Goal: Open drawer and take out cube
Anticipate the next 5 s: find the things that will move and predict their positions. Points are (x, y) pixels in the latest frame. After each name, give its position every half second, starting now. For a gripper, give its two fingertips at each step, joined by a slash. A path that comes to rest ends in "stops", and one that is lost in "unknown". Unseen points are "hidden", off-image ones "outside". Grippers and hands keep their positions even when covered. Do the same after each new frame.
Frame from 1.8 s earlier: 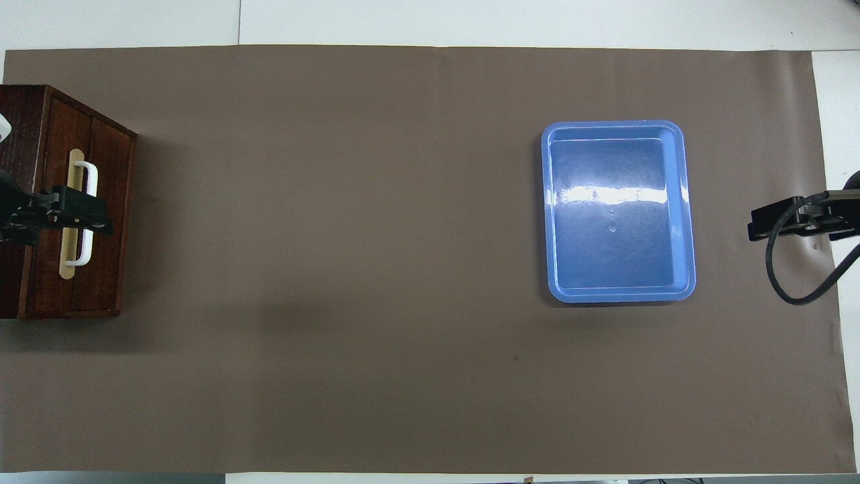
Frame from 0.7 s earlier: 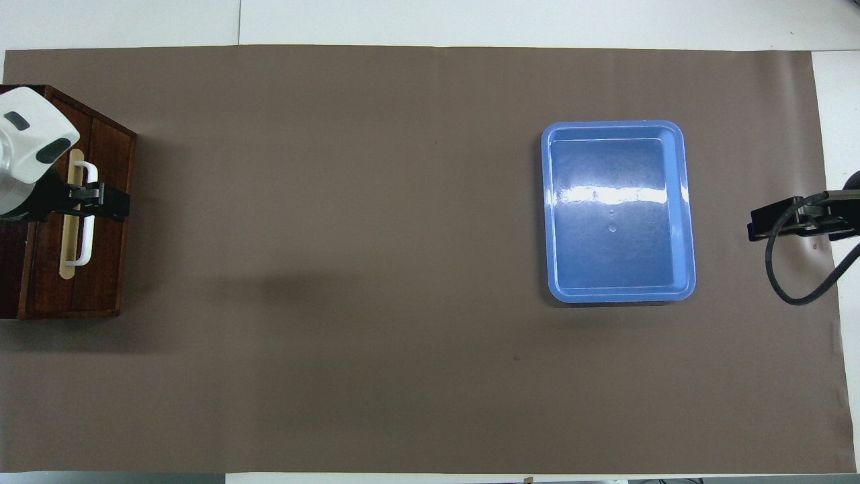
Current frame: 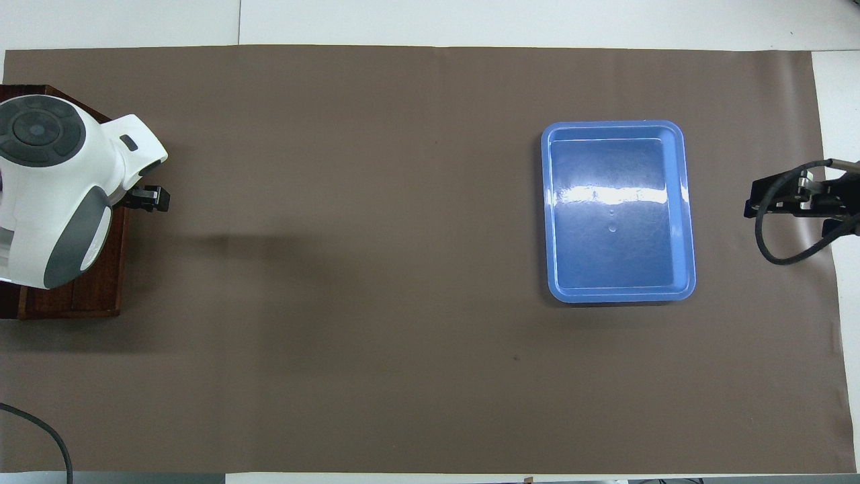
wooden drawer with white handle: (38, 206) (38, 206) (42, 206) (57, 205) (94, 203) (106, 203) stops
robot's left gripper: (146, 204)/(81, 196) (140, 208)/(76, 199) (146, 207)/(85, 201) (184, 199)/(124, 197) (236, 200)/(180, 200) (255, 204)/(199, 204) (260, 191)/(201, 196) (143, 138)/(87, 173) (78, 140)/(57, 198) (88, 168)/(82, 224) (89, 181)/(84, 235)
robot's right gripper: (823, 228)/(751, 207) (778, 244)/(733, 185) (719, 248)/(691, 181) (614, 234)/(598, 171) (572, 236)/(556, 174) (523, 235)/(508, 174) (507, 232)/(493, 173) (476, 210)/(463, 151) (466, 210)/(453, 151) stops

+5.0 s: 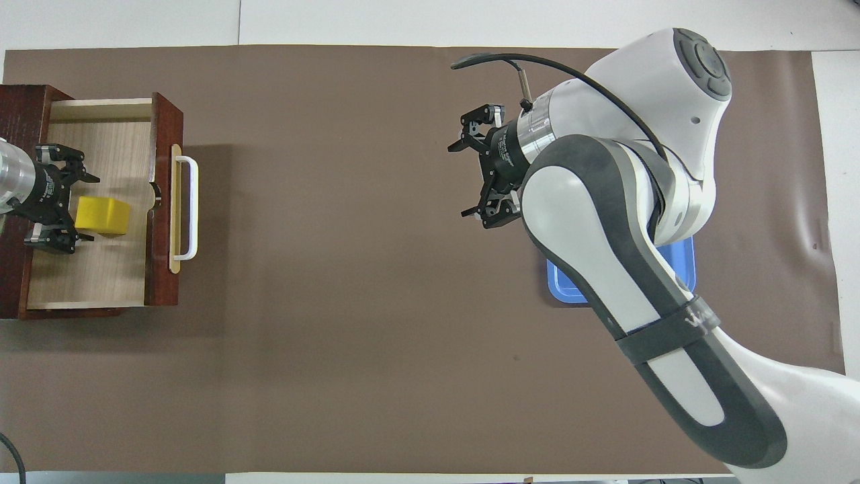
yellow cube: (102, 215) (102, 215) (102, 215) (102, 215) (103, 211) (91, 199) (134, 188) (186, 180) (261, 186) (324, 189) (350, 187)
robot's left gripper: (89, 181)/(84, 235) (89, 183)/(85, 237) (86, 183)/(81, 237) (84, 189)/(81, 233) (86, 193)/(85, 225) (73, 181)/(73, 214) (77, 163)/(75, 199) (169, 165)/(174, 201) (236, 176)/(248, 210) (300, 183)/(317, 215) (321, 168)/(337, 198)
robot's right gripper: (466, 209)/(453, 151) (467, 209)/(454, 150) (467, 209)/(454, 150) (468, 208)/(455, 149) (468, 208)/(456, 149) (468, 207)/(456, 148) (469, 207)/(457, 148) (469, 207)/(457, 148) (466, 209)/(453, 150) (458, 213)/(446, 155) (438, 227)/(423, 169)

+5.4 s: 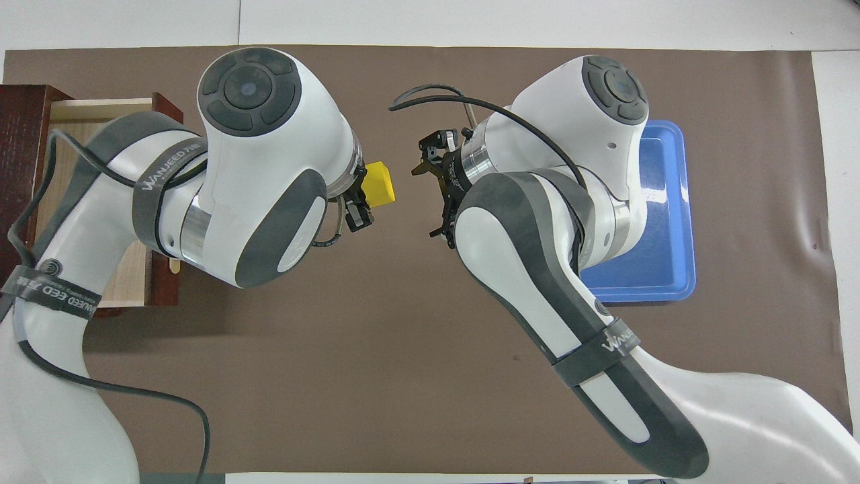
yellow cube: (372, 186) (371, 186) (371, 186) (371, 186) (371, 186) (373, 186) (377, 181) (401, 159) (493, 139) (603, 150) (621, 179)
robot's left gripper: (346, 177)/(360, 208) (344, 176)/(358, 208) (344, 176)/(358, 208) (344, 176)/(358, 208) (344, 177)/(358, 208) (345, 179)/(359, 210) (348, 179)/(361, 211) (332, 167)/(352, 221) (277, 161)/(294, 214) (237, 162)/(250, 215) (231, 176)/(243, 228)
robot's right gripper: (435, 229)/(418, 173) (429, 216)/(411, 161) (416, 211)/(399, 157) (404, 212)/(388, 157) (396, 213)/(381, 158) (385, 212)/(371, 167) (383, 202)/(374, 169) (396, 184)/(389, 149) (510, 137)/(502, 102) (610, 166)/(607, 135) (624, 193)/(622, 165)

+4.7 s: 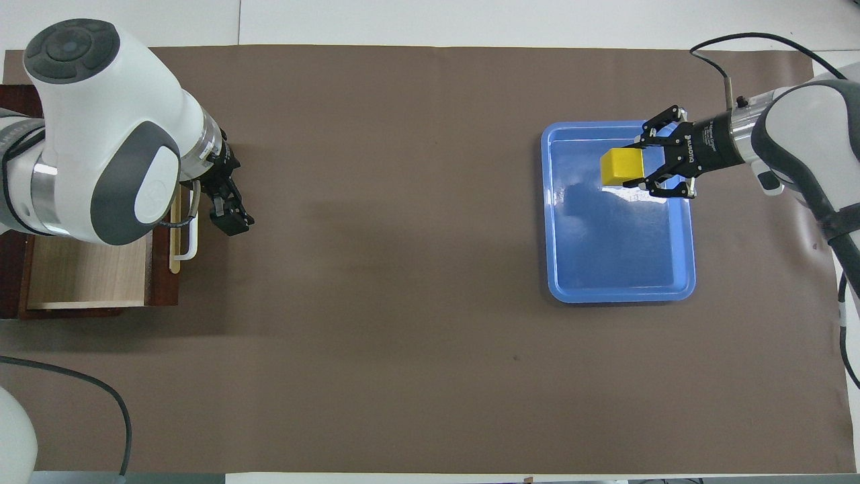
wooden drawer with white handle: (106, 203) (106, 203) (106, 203) (106, 203) (106, 203) (97, 204) (57, 205) (40, 206) stops
yellow cube: (622, 167) (621, 187) (619, 203) stops
robot's left gripper: (232, 169)/(245, 221) (221, 178)/(233, 229) (201, 183)/(209, 235) (200, 185)/(207, 236) (201, 188)/(206, 239) (166, 185)/(170, 237) (105, 182)/(105, 235) (58, 183)/(56, 237) (44, 172)/(29, 231) (114, 188)/(66, 236) (137, 225)/(70, 245)
robot's right gripper: (625, 183)/(622, 153) (622, 203)/(620, 175) (621, 216)/(619, 189) (621, 219)/(618, 192) (623, 227)/(619, 186) (646, 217)/(634, 167) (696, 225)/(658, 175) (774, 229)/(710, 203) (814, 221)/(746, 220) (826, 224)/(756, 223) (821, 225)/(751, 224)

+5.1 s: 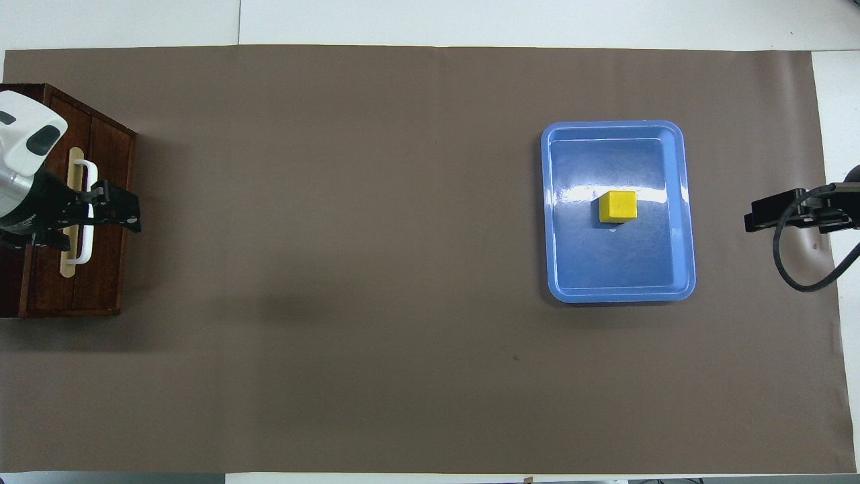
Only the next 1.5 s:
robot's left gripper: (133, 225)/(66, 243) (123, 213)/(55, 230) stops

